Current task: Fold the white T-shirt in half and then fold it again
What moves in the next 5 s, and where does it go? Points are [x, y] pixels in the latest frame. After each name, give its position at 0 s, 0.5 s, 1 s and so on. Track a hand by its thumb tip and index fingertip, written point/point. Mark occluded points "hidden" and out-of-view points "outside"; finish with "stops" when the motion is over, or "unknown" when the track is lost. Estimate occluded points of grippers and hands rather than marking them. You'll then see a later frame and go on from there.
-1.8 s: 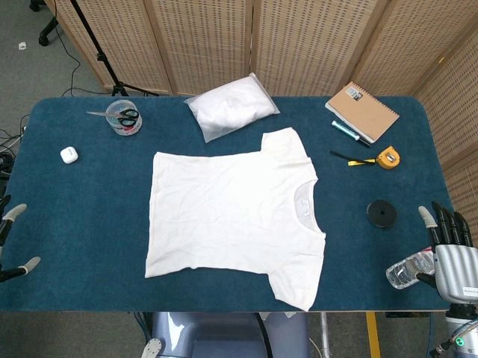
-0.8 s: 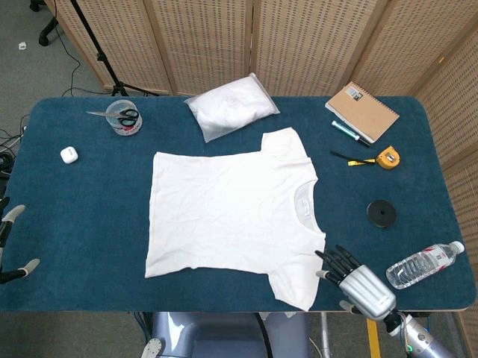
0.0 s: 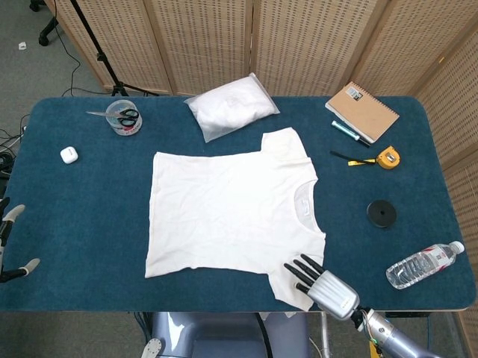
left robot hand: [39, 260]/[24, 207] [38, 259]/[23, 206] [37, 259]/[21, 205] [37, 259]/[22, 205] [68, 267]/[64, 225] [105, 276]/[113, 248] [136, 280]/[139, 265] [145, 280]/[149, 265] [150, 280]/[154, 265] [150, 277]/[153, 264] [151, 270]/[153, 262]
right robot hand: [315, 305]/[297, 287] [310, 301]/[291, 283] [305, 296]/[290, 282] [304, 293]/[294, 285] [305, 289]/[297, 283] [308, 285]/[300, 280] [311, 284]/[302, 279] stops

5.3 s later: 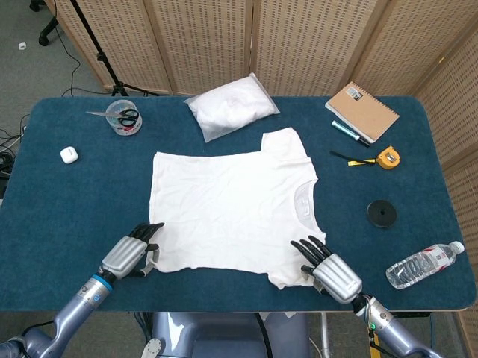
white T-shirt: [239, 212] [238, 217] [235, 224] [232, 237] [231, 239] [230, 233] [232, 220] [231, 212] [231, 208] stops
left robot hand: [152, 266]/[155, 260] [144, 272]/[148, 267] [136, 286]/[140, 282] [130, 302]/[133, 298] [130, 302]/[134, 298] [133, 278]/[136, 273] [136, 236]/[140, 231] [139, 206]/[142, 201] [140, 196]/[143, 183] [141, 192]/[145, 166] [139, 181]/[143, 150]
right robot hand: [314, 282]/[305, 278] [313, 291]/[304, 287] [310, 307]/[302, 303] [312, 323]/[303, 320] [318, 319]/[309, 315] [320, 291]/[312, 286] [318, 237]/[310, 231] [306, 197]/[298, 192] [299, 181]/[292, 176] [296, 174]/[290, 167] [295, 163]/[290, 155]

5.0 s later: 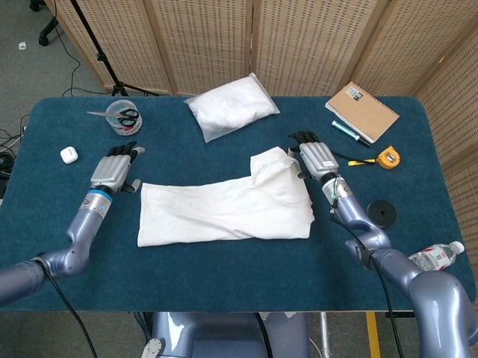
left robot hand: [139, 181]/[143, 150] [122, 177]/[127, 143] [117, 175]/[122, 143] [116, 177]/[122, 145] [114, 186]/[121, 154] [113, 198]/[121, 166] [121, 202]/[129, 171] [133, 200]/[140, 172] [142, 199]/[147, 177] [145, 197]/[147, 187] [143, 195]/[144, 188]
right robot hand: [295, 163]/[290, 155] [291, 152]/[288, 144] [291, 150]/[287, 142] [293, 152]/[291, 122] [307, 166]/[305, 119] [337, 199]/[335, 151] [363, 235]/[366, 185] [366, 241]/[369, 192] stops

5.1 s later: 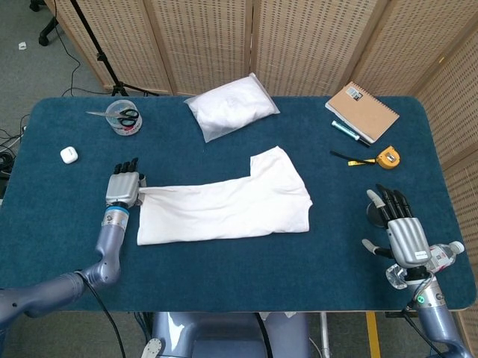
white T-shirt: [229, 204] [202, 200] [145, 199] [113, 199] [116, 198] [137, 196] [149, 194] stops
left robot hand: [142, 195]/[143, 187] [108, 192]/[109, 184] [47, 193]/[47, 185] [17, 195]/[15, 188] [45, 189]/[45, 179] [107, 176]/[109, 167] [148, 172]/[150, 163] [165, 179]/[167, 145] [145, 201]/[155, 163] [126, 213]/[138, 183] [126, 213]/[138, 189]

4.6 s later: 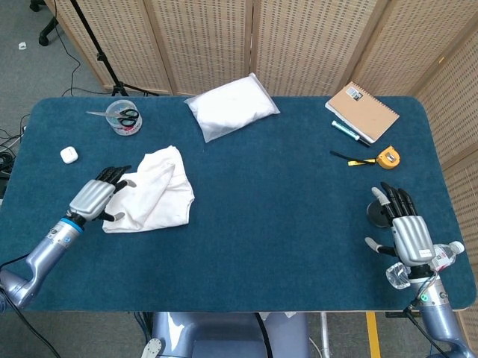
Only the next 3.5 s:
left robot hand: [123, 214]/[135, 186] [127, 213]/[138, 189] [129, 208]/[138, 199] [143, 208]/[152, 202] [163, 214]/[172, 206] [172, 216]/[190, 187] [180, 218]/[199, 183] [165, 213]/[176, 170]

